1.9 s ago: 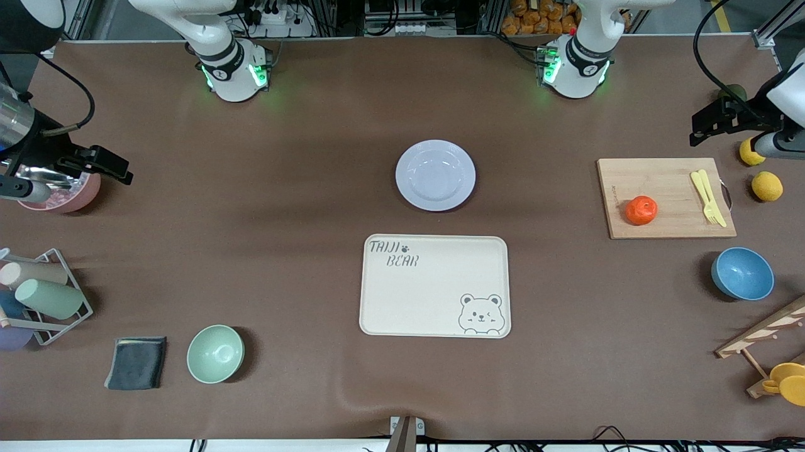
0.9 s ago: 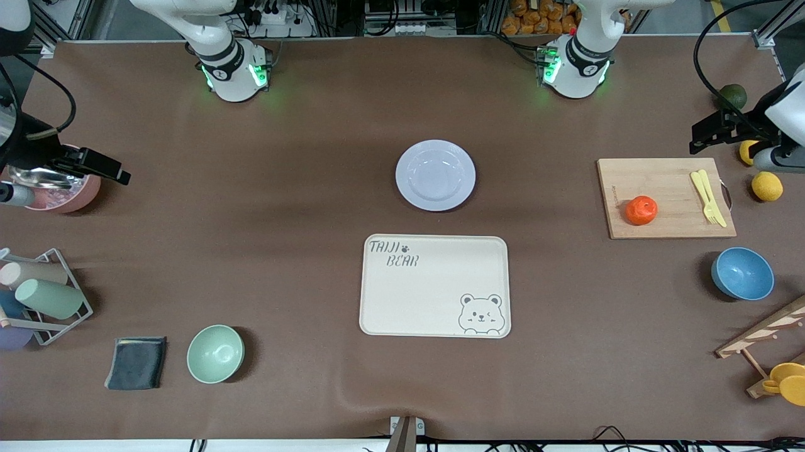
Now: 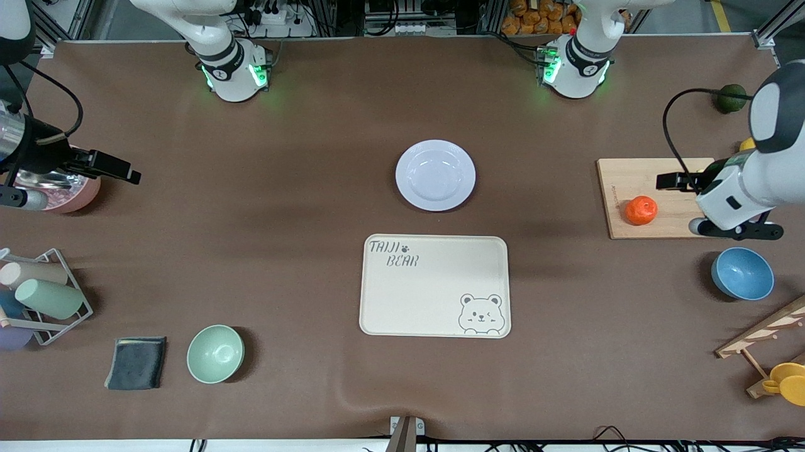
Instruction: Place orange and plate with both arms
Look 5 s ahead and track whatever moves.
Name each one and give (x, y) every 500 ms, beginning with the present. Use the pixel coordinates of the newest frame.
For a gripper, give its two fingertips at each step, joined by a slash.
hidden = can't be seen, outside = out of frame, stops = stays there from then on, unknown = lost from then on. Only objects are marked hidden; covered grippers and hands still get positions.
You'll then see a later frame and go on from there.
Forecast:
orange fruit: (642, 210) (642, 210) (642, 210) (642, 210) (642, 210) (642, 210) (647, 211) (623, 198) (512, 172) hidden hidden
robot's left gripper: (662, 185)/(708, 187) (639, 200)/(678, 201) (630, 197)/(667, 200) (626, 198)/(661, 202) (625, 203)/(660, 208) (629, 209)/(663, 214) (637, 214)/(665, 219) (612, 194)/(643, 197) (498, 177)/(526, 175) (422, 185)/(446, 179) (418, 187)/(441, 180)
robot's right gripper: (98, 174)/(138, 179) (119, 173)/(153, 177) (141, 173)/(166, 177) (164, 180)/(183, 184) (191, 183)/(208, 186) (204, 188)/(218, 192) (231, 196)/(241, 200) (262, 199)/(273, 199) (305, 197)/(318, 197) (325, 197)/(336, 195) (334, 197)/(345, 194)

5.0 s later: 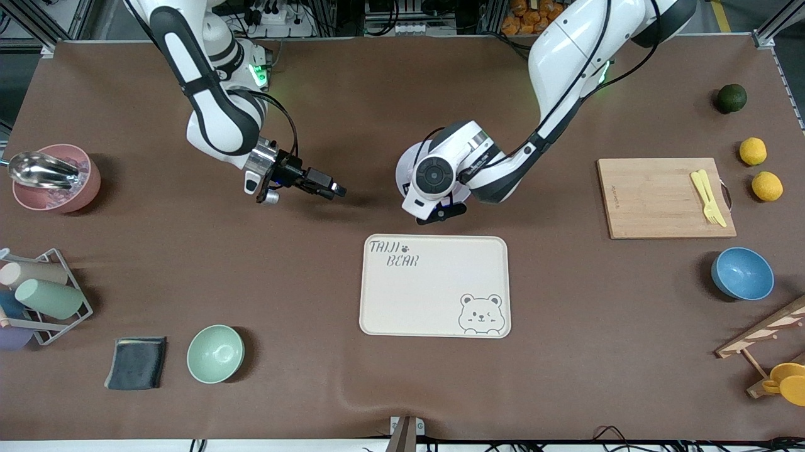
orange fruit: hidden hidden (429, 180) (429, 180) (429, 180) (429, 180) (429, 180) (430, 184) (440, 188) (450, 189) (451, 208)
white round plate: (435, 175) (435, 175) (435, 175) (435, 175) (435, 175) (435, 175) (435, 175) (438, 175) (439, 176) (443, 179) (445, 197)
robot's left gripper: (418, 187)/(441, 180) (416, 200)/(448, 189) (488, 223)/(526, 214) (568, 229)/(611, 226) (642, 219)/(689, 220) (682, 184)/(734, 183) (683, 167)/(737, 174) (687, 157)/(741, 161) stops
robot's right gripper: (334, 197)/(345, 194) (338, 195)/(349, 193) (357, 192)/(368, 188) (377, 184)/(386, 181) (385, 185)/(394, 182) (395, 181)/(403, 178) (396, 181)/(403, 179) (400, 181)/(406, 180) (405, 181)/(407, 180) (412, 182)/(413, 182) (413, 185)/(414, 185)

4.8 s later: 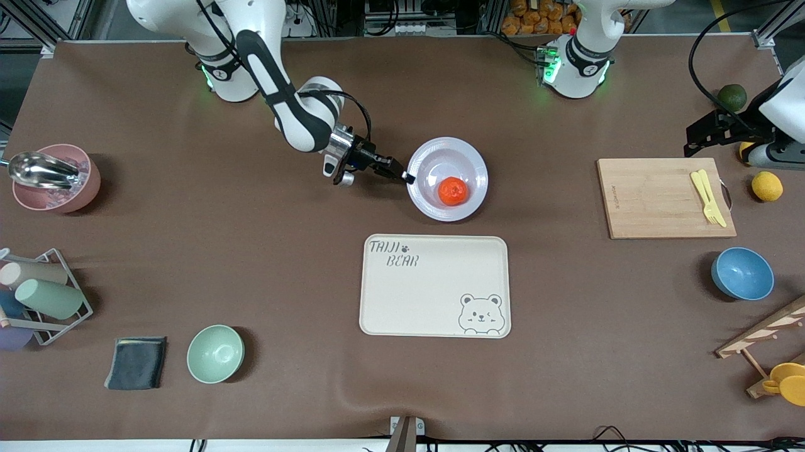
orange fruit: (453, 191) (448, 232) (442, 273) (440, 290) stops
white round plate: (447, 180) (444, 220) (441, 260) (439, 276) stops
robot's right gripper: (414, 181)/(415, 181) (406, 207)/(406, 207) (404, 254)/(405, 254) (405, 272)/(405, 272) (405, 273)/(405, 273) (403, 272)/(405, 273) (402, 272)/(405, 273) (395, 275)/(400, 277) (386, 279)/(391, 282) (385, 280)/(391, 285) (373, 289)/(378, 294)

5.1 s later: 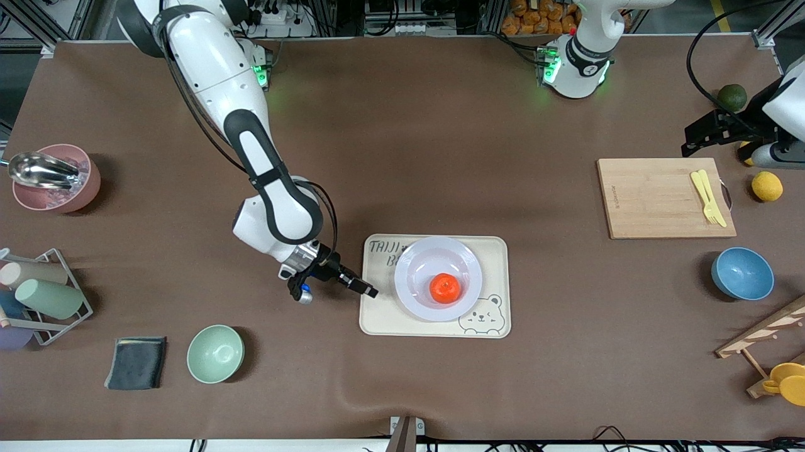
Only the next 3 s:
robot's right gripper: (371, 290)/(376, 295) (359, 287)/(365, 292) (299, 277)/(311, 283) (210, 252)/(235, 254) (135, 223)/(172, 223) (87, 186)/(132, 185) (75, 170)/(121, 169)

